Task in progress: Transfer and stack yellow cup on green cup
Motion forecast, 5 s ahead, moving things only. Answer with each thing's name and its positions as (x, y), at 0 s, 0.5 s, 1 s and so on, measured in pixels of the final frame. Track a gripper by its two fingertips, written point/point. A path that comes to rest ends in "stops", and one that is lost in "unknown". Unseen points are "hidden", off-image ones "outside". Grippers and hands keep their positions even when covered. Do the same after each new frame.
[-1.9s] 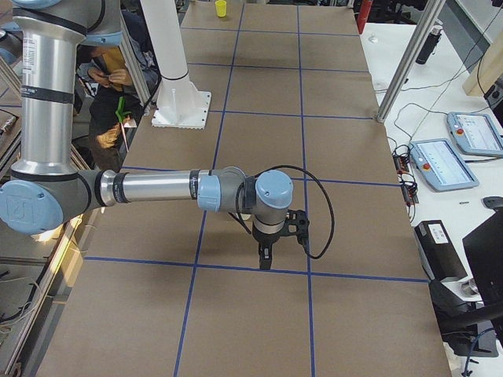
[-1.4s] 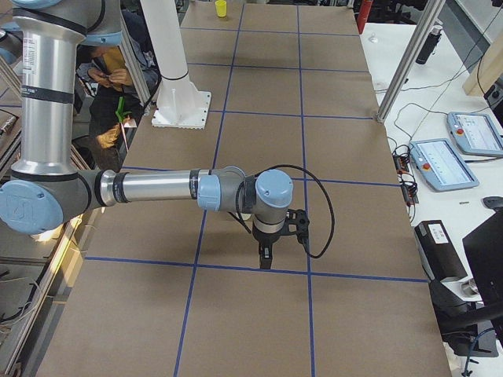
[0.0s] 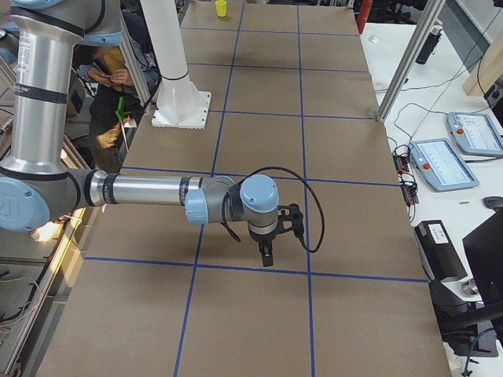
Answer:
robot's right gripper: (262, 233)/(266, 260) (260, 233)/(264, 260) (258, 233)/(262, 260) (259, 234)/(263, 261) (258, 235)/(262, 262) (257, 235)/(261, 262) (257, 235)/(262, 262) (256, 235)/(260, 262) stops

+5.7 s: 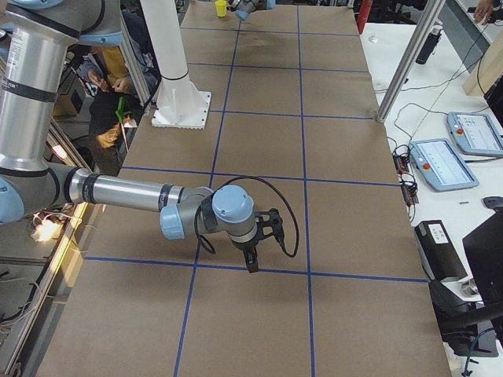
robot's left gripper: (227, 8)/(234, 4) (224, 12)/(231, 8) (220, 11)/(226, 7) (216, 11)/(221, 6) (214, 10)/(218, 6) (214, 7)/(218, 4) (214, 0)/outside outside outside outside outside

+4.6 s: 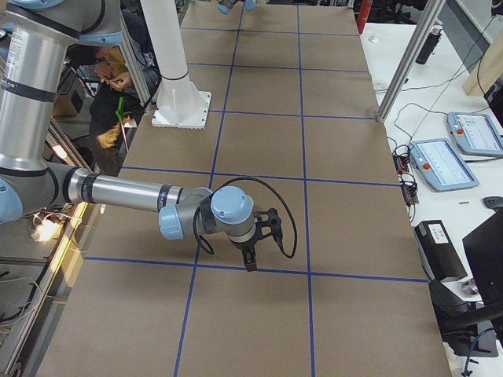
yellow cup: hidden hidden hidden hidden (277, 2) (274, 12) (272, 23) (272, 36) (273, 48) (274, 58) (276, 68)
robot's left gripper: outside outside outside outside/(282, 1) (278, 5)/(275, 8) (280, 15)/(272, 18) (278, 30)/(267, 29) (278, 46)/(265, 44) (286, 62)/(272, 62) (288, 75)/(274, 76) (287, 78)/(273, 79)
robot's right gripper: (249, 237)/(253, 264) (249, 236)/(254, 263) (250, 234)/(255, 261) (250, 234)/(255, 261) (251, 234)/(256, 261) (252, 230)/(257, 257) (257, 221)/(263, 248) (276, 190)/(280, 217) (298, 147)/(300, 172) (300, 102)/(302, 125) (288, 75)/(290, 95)

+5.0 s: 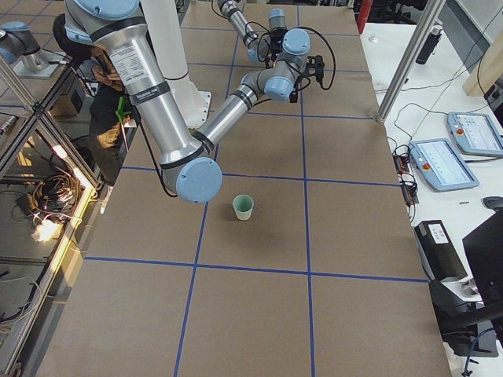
robot's right gripper: (288, 73)/(289, 93) (279, 60)/(280, 79) (276, 59)/(277, 79) (276, 63)/(277, 82) (274, 68)/(274, 86) (272, 71)/(271, 88) (271, 74)/(271, 88) (270, 76)/(270, 85) stops

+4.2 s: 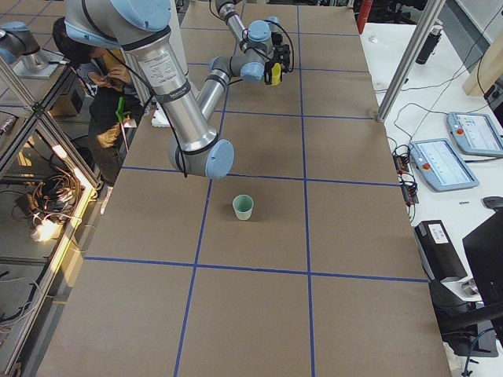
yellow cup: (274, 74) (274, 74) (274, 73) (274, 74) (277, 77) (281, 81) (293, 95) (314, 129) (315, 150) (305, 154) (294, 161)
robot's left gripper: (280, 81)/(266, 82) (279, 80)/(265, 80) (279, 80)/(265, 80) (280, 78)/(262, 79) (282, 78)/(263, 79) (286, 77)/(267, 80) (289, 76)/(271, 79) (300, 71)/(282, 76) (308, 54)/(292, 61) (310, 32)/(297, 42) (305, 16)/(295, 27)
robot's right gripper: (270, 75)/(270, 84) (270, 74)/(270, 83) (270, 75)/(270, 79) (271, 75)/(271, 78) (274, 81)/(274, 81) (280, 86)/(280, 87) (297, 103)/(297, 104) (315, 133)/(315, 133) (316, 154)/(316, 155) (306, 159)/(306, 160) (296, 163)/(296, 164)

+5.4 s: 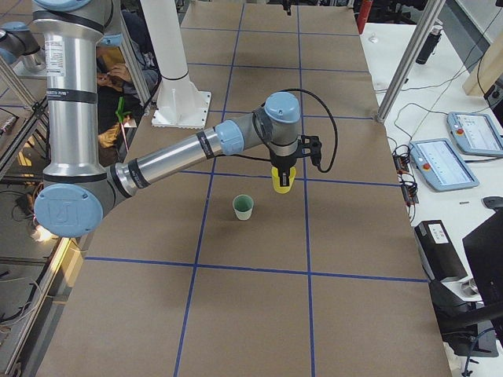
yellow cup: (283, 179) (274, 180) (266, 181) (255, 184) (247, 195) (246, 198) (244, 201) stops
robot's left gripper: (297, 6)/(290, 16) outside/(284, 7) outside stops
robot's right gripper: (285, 182)/(285, 183) (274, 190)/(274, 191) (269, 186)/(269, 186) (255, 189)/(255, 190) (248, 200)/(248, 201) (245, 204)/(245, 205) (244, 203)/(244, 205) (246, 194)/(246, 210) (259, 197)/(259, 221) (268, 221)/(271, 246) (260, 238)/(260, 265)

